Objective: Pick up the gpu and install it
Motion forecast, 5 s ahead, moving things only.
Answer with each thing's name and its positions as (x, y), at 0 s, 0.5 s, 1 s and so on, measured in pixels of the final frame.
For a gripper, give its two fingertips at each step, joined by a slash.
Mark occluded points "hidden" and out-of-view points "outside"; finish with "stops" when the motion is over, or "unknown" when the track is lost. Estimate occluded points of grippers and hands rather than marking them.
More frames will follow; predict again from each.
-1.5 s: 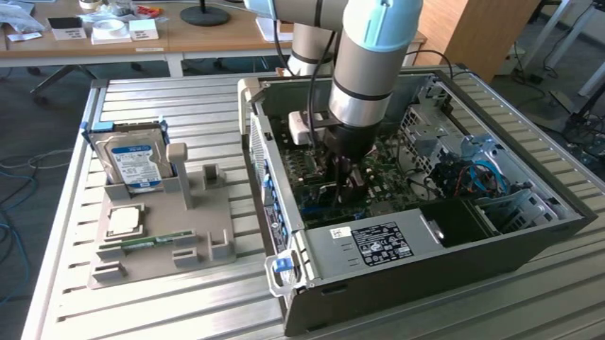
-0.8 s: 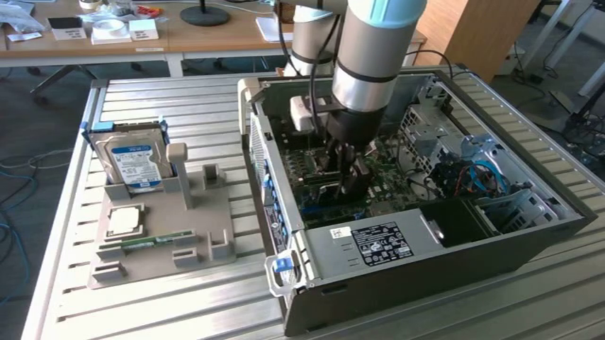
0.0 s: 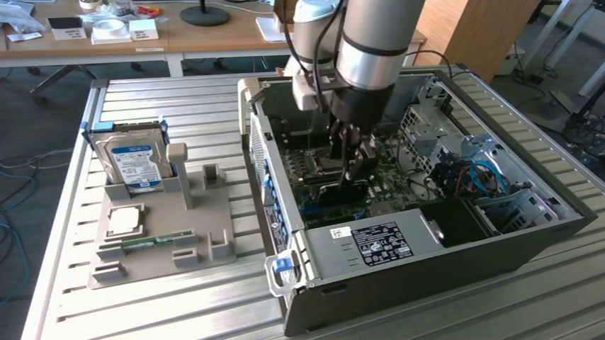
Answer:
gripper: (335, 161)/(346, 185) (337, 153)/(348, 177) (339, 147)/(350, 171) (340, 143)/(351, 168) (340, 143)/(351, 168) (340, 143)/(351, 168) (340, 145)/(350, 167) (342, 150)/(348, 163) (343, 154)/(346, 159) stops

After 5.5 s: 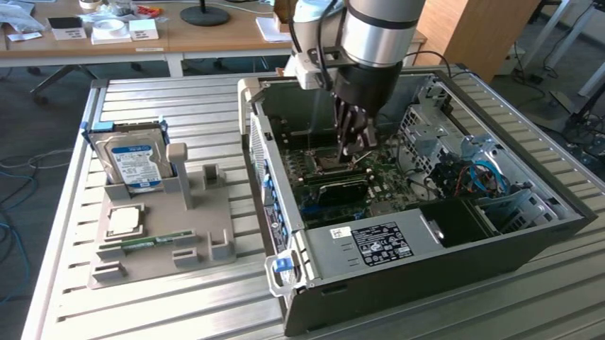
gripper: (343, 161)/(344, 161) (342, 165)/(342, 165) (342, 165)/(342, 166) (342, 166)/(342, 167) (342, 167)/(342, 167) (341, 167)/(341, 167) (340, 167)/(340, 167) (340, 168)/(340, 168) (340, 172)/(340, 172) (339, 175)/(339, 176) (338, 177)/(338, 177)

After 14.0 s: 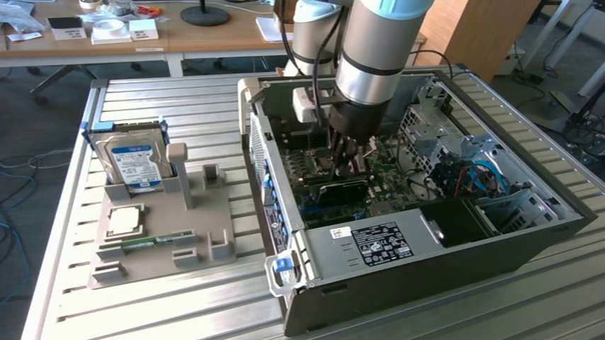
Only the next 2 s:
gripper: (336, 180)/(336, 180) (337, 176)/(337, 176) (338, 172)/(338, 172) (339, 167)/(339, 167) (341, 162)/(341, 162)

